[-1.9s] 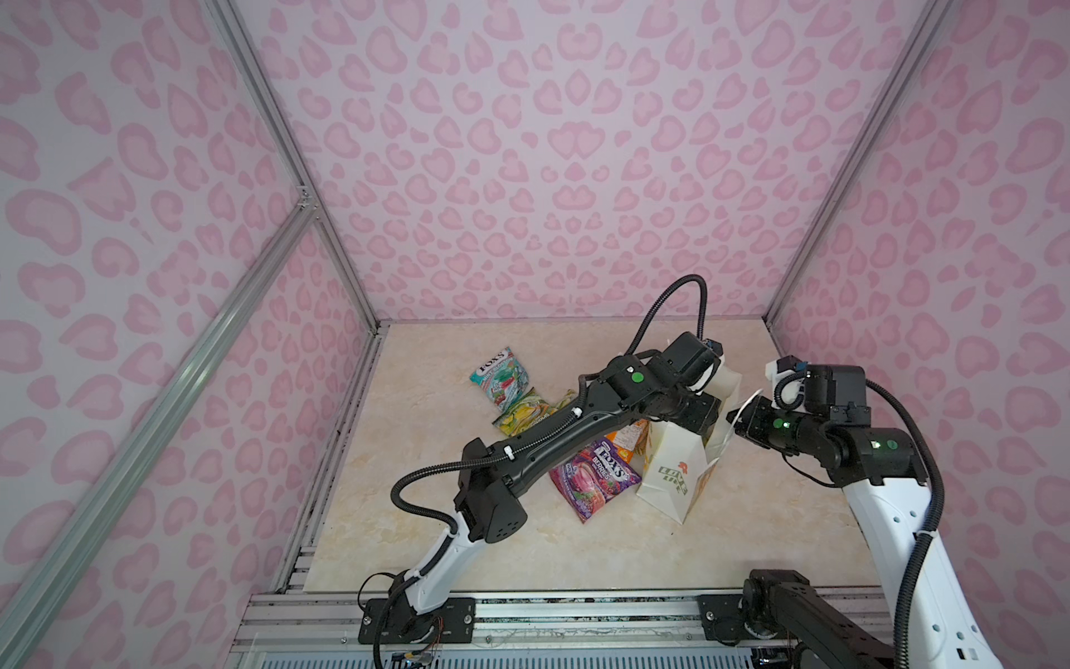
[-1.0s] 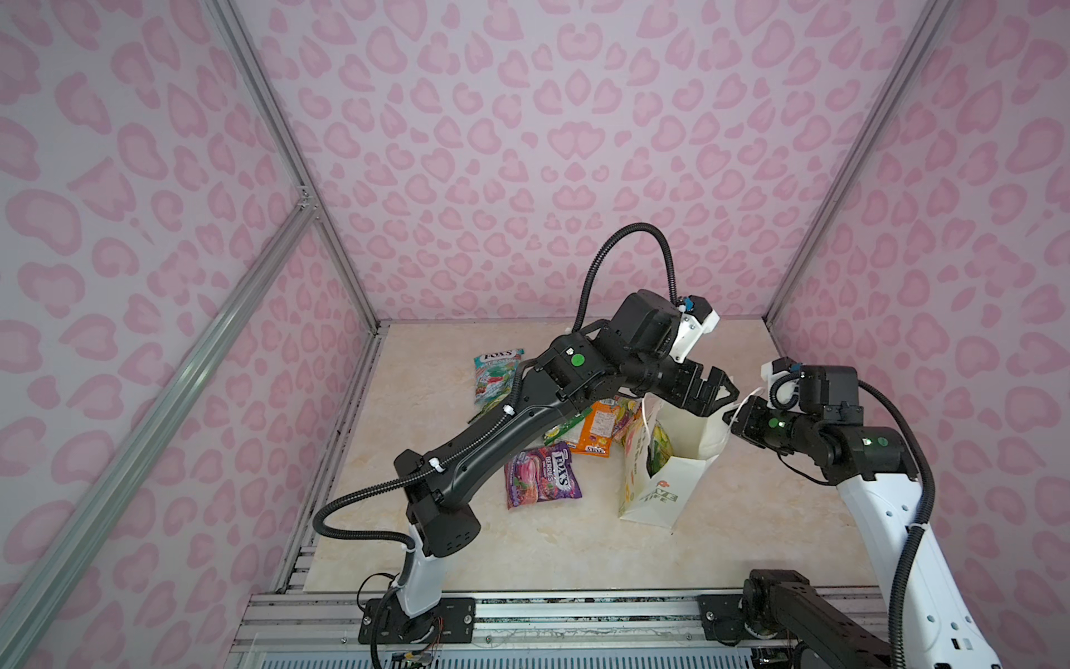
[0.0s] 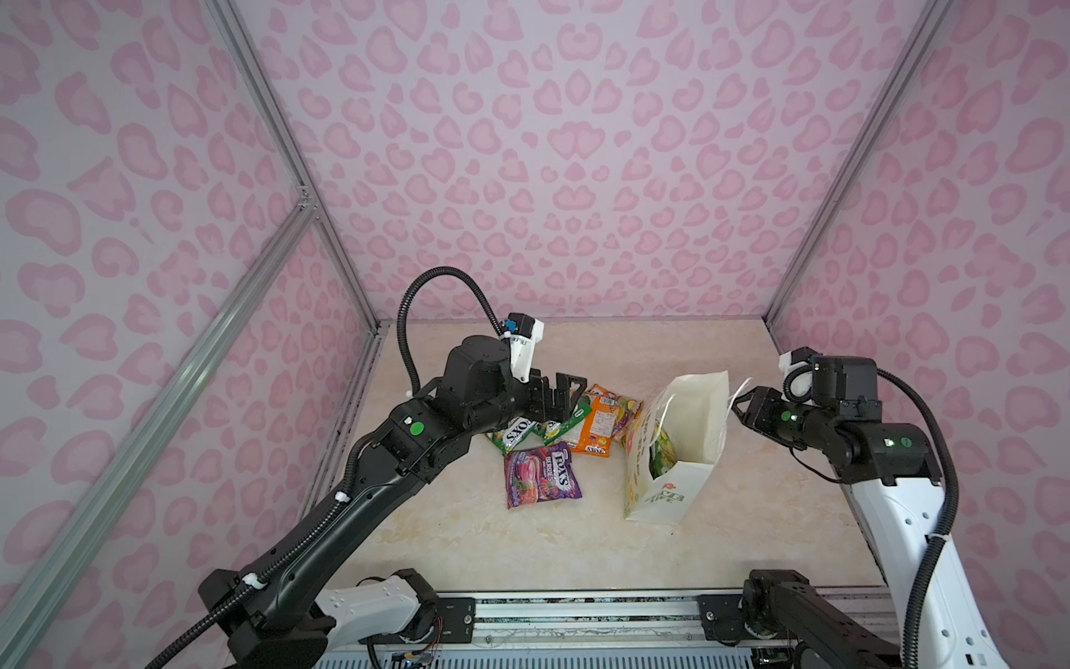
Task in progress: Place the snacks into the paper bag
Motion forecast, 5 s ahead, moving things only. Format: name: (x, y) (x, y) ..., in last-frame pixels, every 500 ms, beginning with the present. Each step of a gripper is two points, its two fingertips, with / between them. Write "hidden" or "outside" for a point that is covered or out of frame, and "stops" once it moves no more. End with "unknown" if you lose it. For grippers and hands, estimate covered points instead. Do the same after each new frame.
white paper bag: (675, 450) (675, 450) (675, 450) (678, 441) (690, 443) (695, 446) stops
green and yellow candy packet: (510, 420) (510, 420) (510, 420) (510, 420) (510, 420) (510, 420) (512, 419) (520, 410) (528, 398) stops
yellow-green snack packet: (660, 452) (660, 452) (660, 452) (664, 452) (678, 450) stops
robot's left gripper: (542, 374)/(586, 383) (501, 416)/(543, 419) (492, 428)/(534, 429) (505, 436)/(543, 429) (473, 468)/(500, 441) (482, 457)/(497, 426) (493, 443)/(504, 414) (508, 425)/(512, 398) (519, 412)/(520, 392) stops
robot's right gripper: (732, 403)/(751, 413) (743, 383)/(780, 397) (713, 393)/(735, 401) (720, 381)/(722, 382) (716, 403)/(718, 404) (717, 409)/(719, 410) (710, 419)/(712, 420) (707, 419)/(708, 419) (709, 419)/(710, 420) stops

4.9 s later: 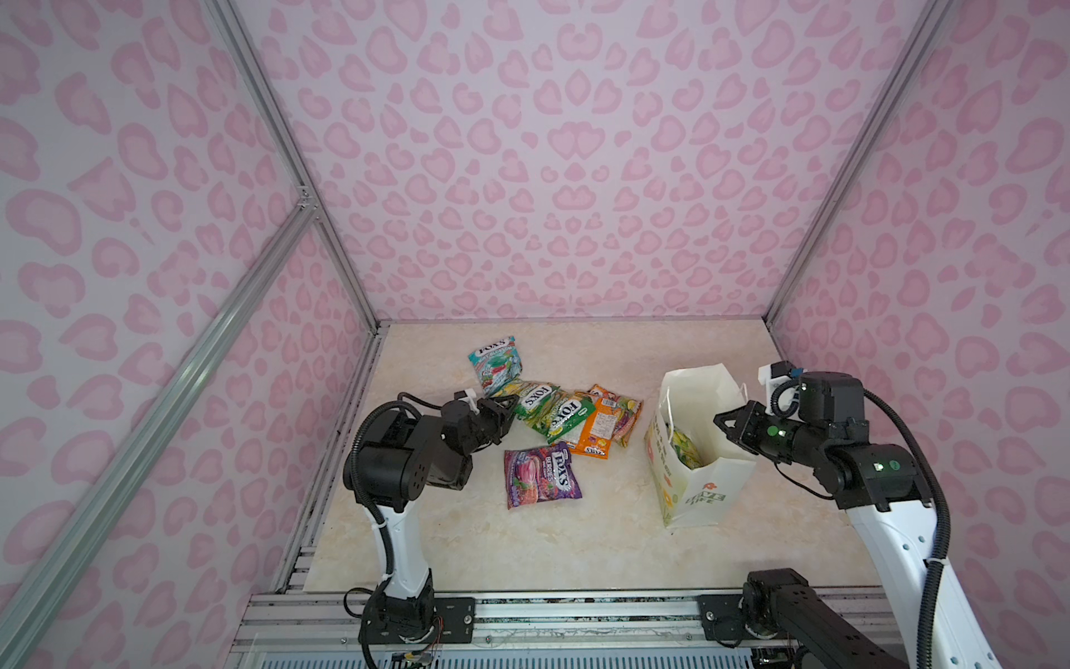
green and yellow candy packet: (528, 398) (528, 398) (530, 393) (528, 385) (529, 385) (530, 371) (521, 354) (563, 339) (656, 349) (714, 391) (702, 434)
robot's left gripper: (519, 406)/(519, 397) (523, 412)/(524, 393) (531, 405)/(530, 384) (530, 395)/(528, 386) (530, 393)/(529, 388) (529, 380)/(529, 376) (514, 370)/(517, 366) (545, 345)/(551, 345) (664, 353)/(673, 356) (699, 396)/(708, 400) (698, 416)/(707, 419)
robot's right gripper: (716, 418)/(717, 419) (718, 418)/(719, 418) (719, 418)/(721, 419) (722, 419)/(723, 419) (721, 419)/(723, 420) (724, 418)/(726, 419) (727, 418)/(727, 418) (732, 413)/(733, 413) (742, 403)/(744, 404) stops

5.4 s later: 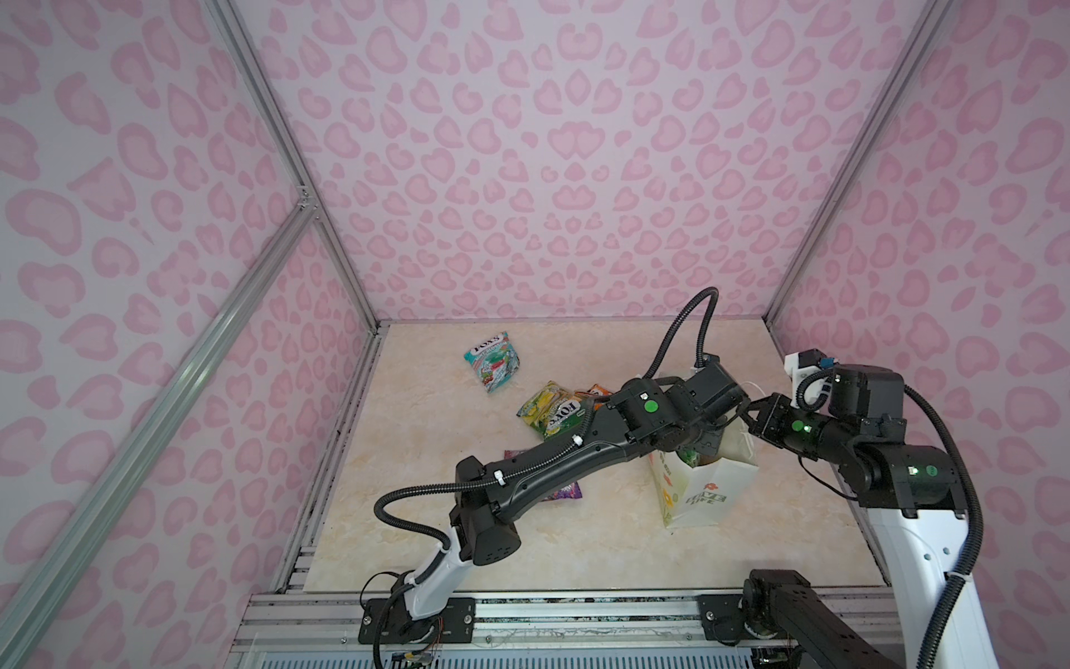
purple candy packet: (542, 475) (542, 475) (542, 475) (542, 475) (542, 475) (542, 475) (542, 475) (554, 475) (579, 474) stops
robot's left gripper: (696, 425)/(708, 429) (693, 424)/(722, 433) (647, 382)/(700, 408) (516, 352)/(558, 356) (491, 425)/(522, 410) (497, 469)/(525, 450) (501, 484)/(529, 466) (519, 487)/(543, 470) (551, 472)/(572, 453) (539, 454)/(569, 439) (547, 504)/(573, 474)

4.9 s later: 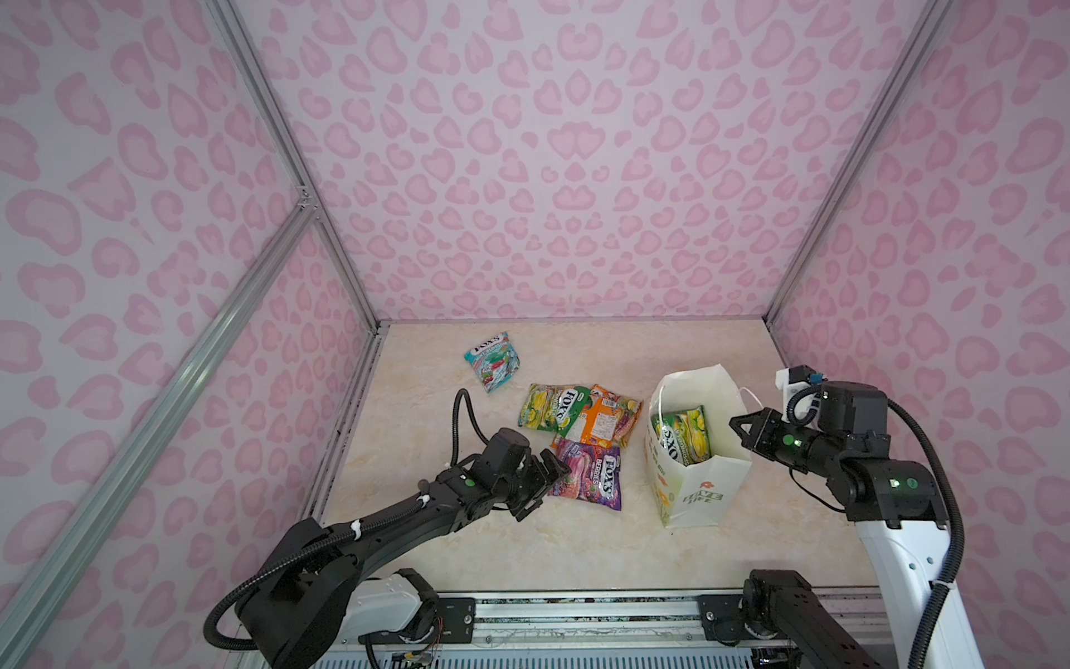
purple candy packet: (587, 473) (587, 473) (590, 458) (589, 442) (591, 439) (588, 442) (579, 443) (564, 438) (553, 403) (545, 345) (625, 313)
orange snack packet: (600, 418) (600, 418) (599, 409) (596, 399) stops
robot's left gripper: (543, 500)/(570, 471) (569, 510)/(589, 475) (584, 482)/(592, 448) (585, 466)/(592, 439) (588, 465)/(592, 447) (588, 460)/(589, 457) (580, 459)/(581, 458) (569, 444)/(571, 443) (554, 412)/(556, 411) (541, 354)/(544, 353) (626, 308)/(629, 307)

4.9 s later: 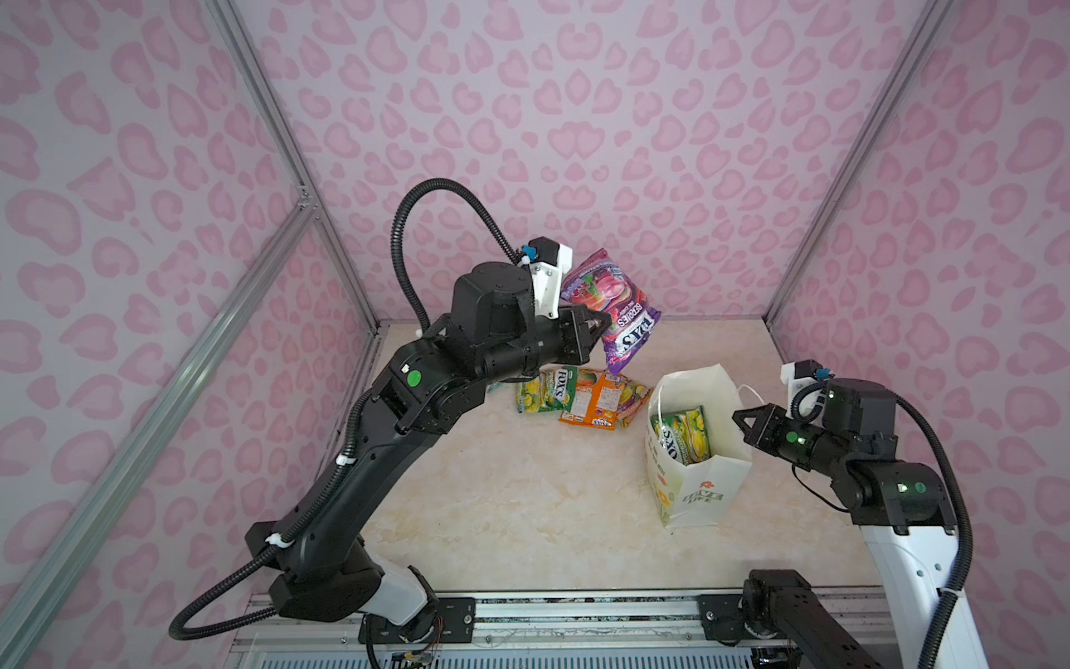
purple candy packet: (609, 309) (692, 326) (695, 393) (689, 425) (684, 442) stops
robot's left gripper: (607, 319)/(609, 319) (689, 328)/(692, 328) (696, 393)/(699, 393) (692, 424)/(695, 425) (691, 430)/(698, 431) (695, 401)/(743, 411) (629, 349)/(673, 363) (503, 390)/(537, 376) (497, 418)/(524, 399) (516, 407)/(533, 391) (526, 404)/(536, 392)

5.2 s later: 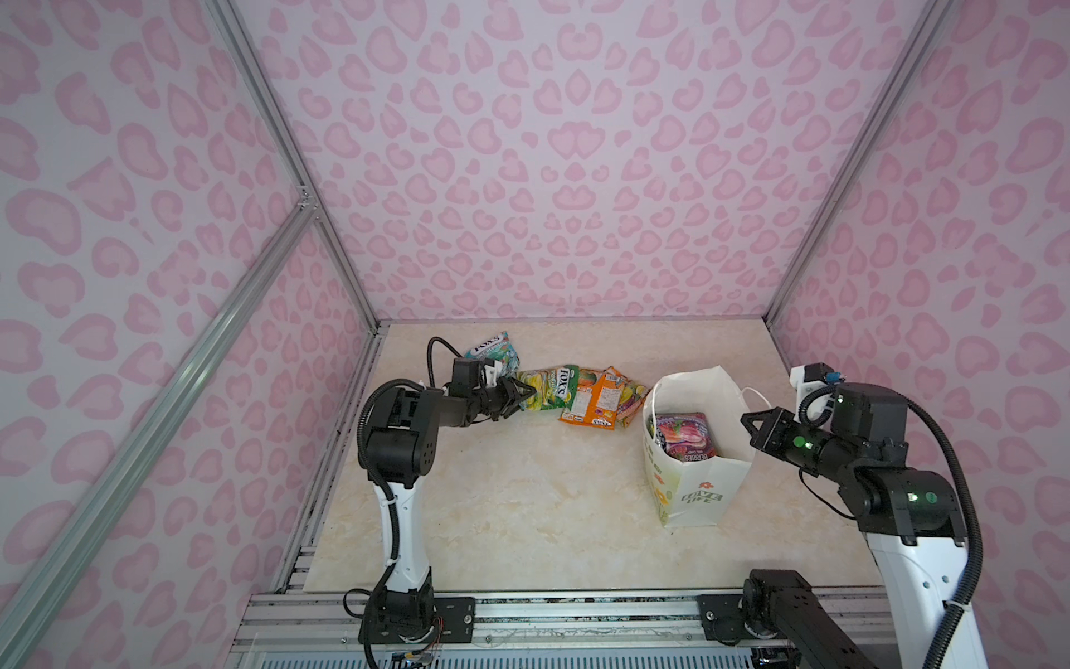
green and yellow candy packet: (548, 388) (545, 388) (540, 384) (538, 381) (530, 369) (541, 342) (606, 322) (673, 349) (699, 403) (705, 427) (707, 440)
robot's left gripper: (529, 403)/(536, 393) (532, 402)/(534, 399) (533, 389)/(534, 388) (531, 379)/(532, 378) (520, 372)/(521, 372) (526, 332)/(526, 331) (608, 303)/(609, 303) (686, 354)/(687, 354) (698, 389)/(699, 389) (707, 416)/(708, 417) (710, 440)/(712, 441)

